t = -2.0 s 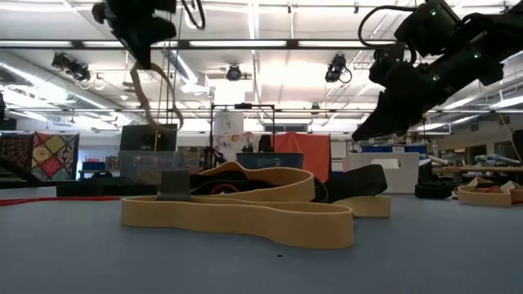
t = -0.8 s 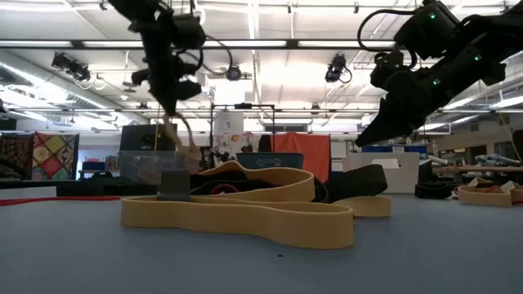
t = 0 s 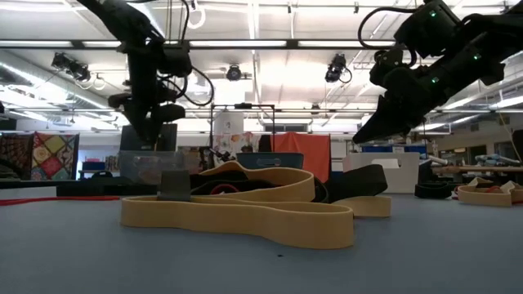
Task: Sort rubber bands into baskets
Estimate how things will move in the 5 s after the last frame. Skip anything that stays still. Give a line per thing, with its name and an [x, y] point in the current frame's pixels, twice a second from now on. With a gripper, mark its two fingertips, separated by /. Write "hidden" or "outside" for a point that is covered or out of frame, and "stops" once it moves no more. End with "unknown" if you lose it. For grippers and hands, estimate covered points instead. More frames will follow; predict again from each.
robot's left gripper: [144, 139]/[155, 142] [175, 137]/[182, 138] [215, 119]/[216, 113] [216, 153]/[213, 149] [218, 176]/[213, 174] [218, 172]/[211, 169] [210, 180]/[207, 179] [217, 172]/[216, 171] [218, 172]/[214, 171] [217, 176]/[215, 176] [214, 196]/[213, 196]

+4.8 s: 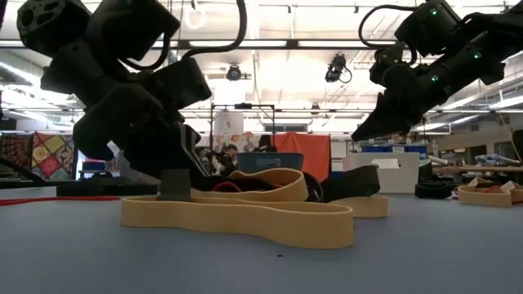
tan rubber band: [248, 186] [244, 184] [244, 182] [244, 182] [244, 182] [244, 182] [244, 182] [235, 171] [208, 145] [193, 148] [179, 151]
robot's left gripper: [213, 196]/[211, 197] [218, 191]/[218, 191] [216, 193]/[216, 193] [216, 147]/[216, 147] [216, 171]/[213, 173] [218, 170]/[214, 171] [218, 186]/[216, 188] [224, 156]/[224, 156] [204, 117]/[204, 117] [185, 118]/[186, 118] [164, 127]/[165, 127]

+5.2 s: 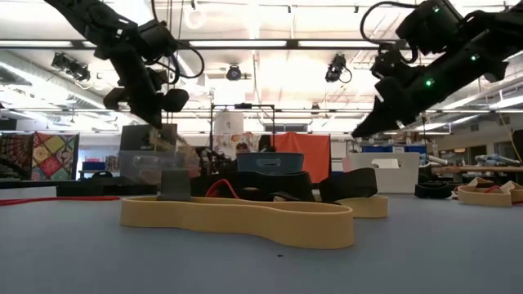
tan rubber band: [173, 152] [166, 167] [163, 173] stops
tan rubber band: [238, 220] [238, 220] [238, 220] [238, 220] [238, 220] [238, 220] [227, 220] [187, 219] [176, 219] [164, 202] [149, 182]
short black rubber band: [175, 191] [175, 191] [175, 191] [175, 191] [175, 191] [175, 191] [174, 200] [164, 203] [162, 205] [152, 203] [139, 201]
robot's left gripper: [161, 128]/[161, 128] [169, 118]/[175, 119] [175, 124]/[181, 124] [192, 138]/[193, 137] [174, 110]/[172, 108] [149, 171]/[144, 168] [157, 216]/[146, 208] [116, 192]/[100, 182] [126, 197]/[117, 193] [116, 233]/[104, 235] [101, 201]/[100, 201]
robot's right gripper: [352, 135]/[353, 135] [347, 128]/[348, 129] [341, 124]/[343, 125] [335, 113]/[335, 113] [338, 111]/[339, 114] [346, 121]/[347, 122] [358, 135]/[358, 140] [361, 162]/[362, 165] stops

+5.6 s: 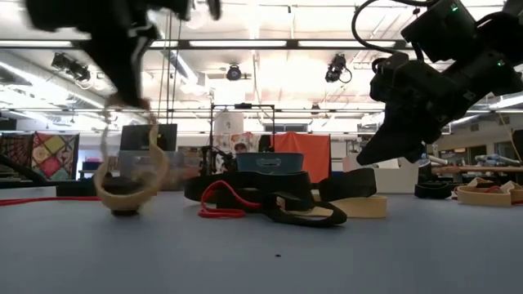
tan rubber band: [131, 157] [201, 114] [196, 127] [190, 140] [185, 154] [169, 160] [156, 166] [153, 171] stops
short black rubber band: [124, 198] [145, 194] stops
robot's left gripper: [137, 107]/[137, 107] [199, 79]/[199, 80] [212, 93]/[212, 93] [203, 109]/[204, 109] [178, 127]/[178, 127] [139, 153]/[139, 153] [151, 148]/[152, 148] [154, 147]/[159, 149] [183, 126]/[187, 124] [222, 119]/[221, 112] [238, 132]/[230, 125]
robot's right gripper: [359, 160]/[359, 162] [361, 160]/[361, 162] [364, 161]/[364, 162] [371, 169]/[371, 170] [380, 174]/[379, 175] [381, 172]/[381, 173] [378, 171]/[378, 171] [375, 169]/[375, 171] [378, 159]/[378, 162] [360, 146]/[360, 150] [354, 160]/[354, 164]

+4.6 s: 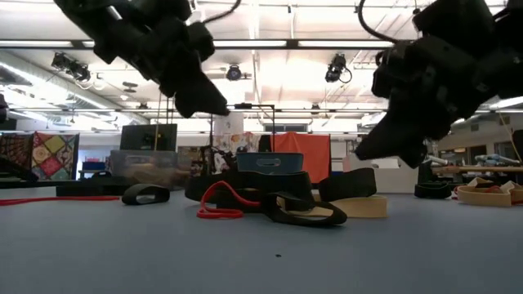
tan rubber band: [326, 206] [323, 205] [320, 203] [318, 203] [318, 203] [317, 203] [295, 179] [263, 83] [266, 101] [222, 137] [166, 146]
wide black rubber band: [249, 189] [249, 189] [249, 188] [248, 188] [246, 189] [244, 191] [239, 184] [240, 193] stops
robot's left gripper: [229, 113]/[226, 104] [242, 138]/[235, 131] [242, 171]/[231, 166] [246, 176]/[240, 174] [235, 189]/[229, 187] [232, 187]/[227, 186] [241, 127]/[241, 127] outside [264, 63]/[264, 63] [226, 94]/[226, 94] [162, 118]/[162, 118]
robot's right gripper: [357, 152]/[357, 156] [353, 159]/[353, 163] [354, 159]/[354, 163] [354, 159]/[354, 163] [354, 159]/[354, 163] [354, 159]/[354, 163] [355, 160]/[355, 163] [356, 160]/[356, 162] [357, 160]/[356, 162] [361, 164]/[361, 166] [360, 163]/[359, 166]

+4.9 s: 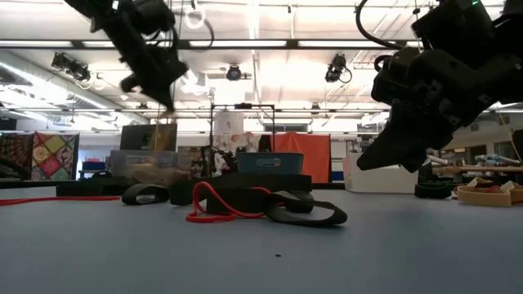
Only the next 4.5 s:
tan rubber band: [170, 145] [149, 154] [152, 169] stops
tan rubber band: [486, 194] [486, 194] [486, 194] [486, 194] [486, 194] [486, 194] [486, 194] [469, 182] [419, 157] [360, 125]
robot's left gripper: [173, 111]/[173, 111] [155, 129]/[156, 129] [161, 130]/[168, 131] [212, 109]/[217, 107] [247, 133]/[251, 131] [267, 136]/[271, 133] [270, 157]/[275, 156] [283, 143]/[288, 140] [313, 87]/[316, 85] [318, 67]/[324, 61]
robot's right gripper: [360, 164]/[360, 166] [359, 163]/[358, 165] [367, 163]/[366, 166] [416, 173]/[415, 175] [463, 152]/[462, 154] [477, 168]/[474, 171] [477, 194]/[477, 192] [476, 202]/[475, 201] [384, 109]/[384, 109] [346, 57]/[346, 57]

